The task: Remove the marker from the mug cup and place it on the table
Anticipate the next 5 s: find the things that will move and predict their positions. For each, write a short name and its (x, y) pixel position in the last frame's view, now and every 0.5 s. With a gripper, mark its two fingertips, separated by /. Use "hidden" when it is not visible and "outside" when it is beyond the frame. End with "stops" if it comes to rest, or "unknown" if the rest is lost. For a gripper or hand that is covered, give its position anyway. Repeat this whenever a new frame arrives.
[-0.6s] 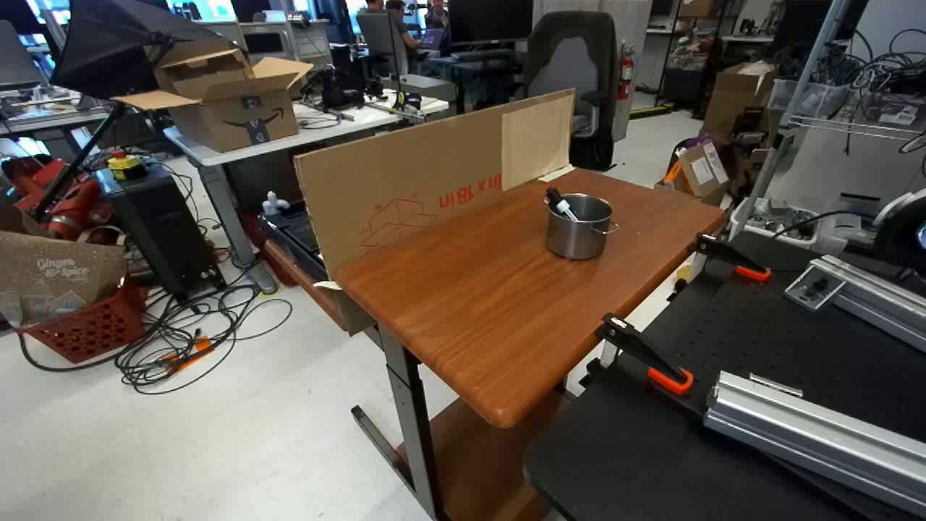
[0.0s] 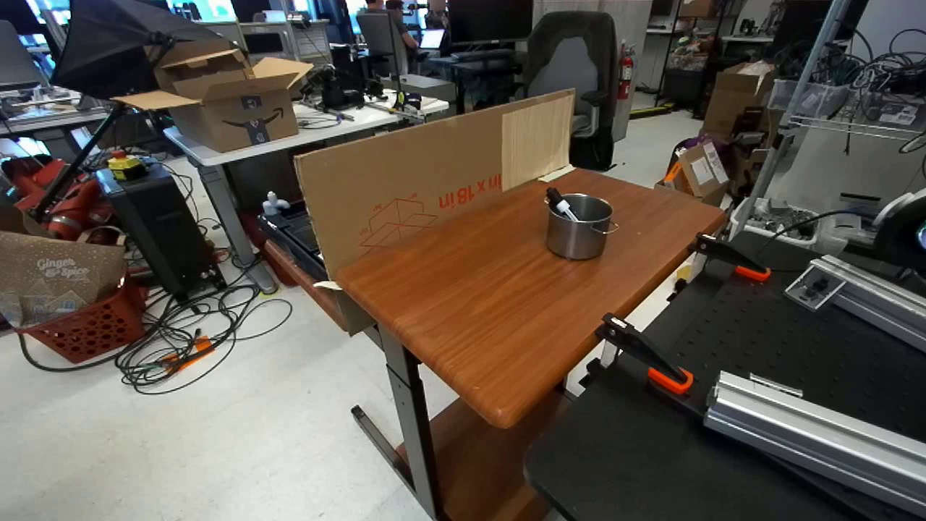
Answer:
white marker with black cap: (573, 216) (573, 216) (573, 216) (573, 216) (573, 216) (573, 216) (573, 216) (577, 216) (579, 204) (580, 182) (590, 150)
gripper: outside outside (679, 40)/(653, 56) (621, 103)/(600, 117) (587, 144)/(570, 158) (569, 171)/(553, 185) (566, 193)/(554, 206) (561, 193)/(558, 197) (560, 191)/(557, 195) (563, 168)/(559, 171) (580, 118)/(576, 119)

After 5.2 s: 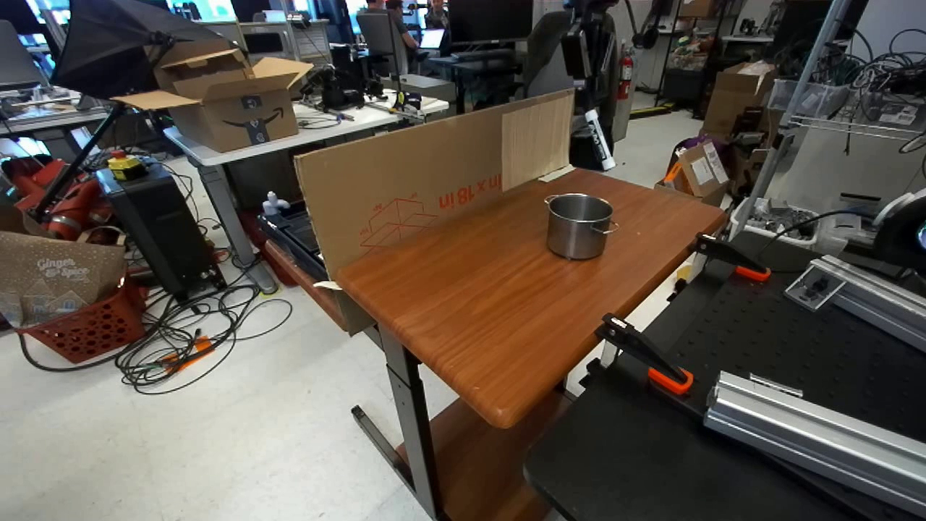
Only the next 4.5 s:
white marker with black cap: (598, 133) (600, 136) (594, 158) (587, 182) (581, 202) stops
gripper: (588, 105)/(584, 107) (595, 108)/(590, 109) (586, 147)/(581, 149) (577, 176)/(571, 178) (564, 192)/(558, 194) (567, 187)/(545, 193) (570, 181)/(539, 190) (573, 163)/(542, 172) (582, 152)/(551, 159) (582, 152)/(551, 159)

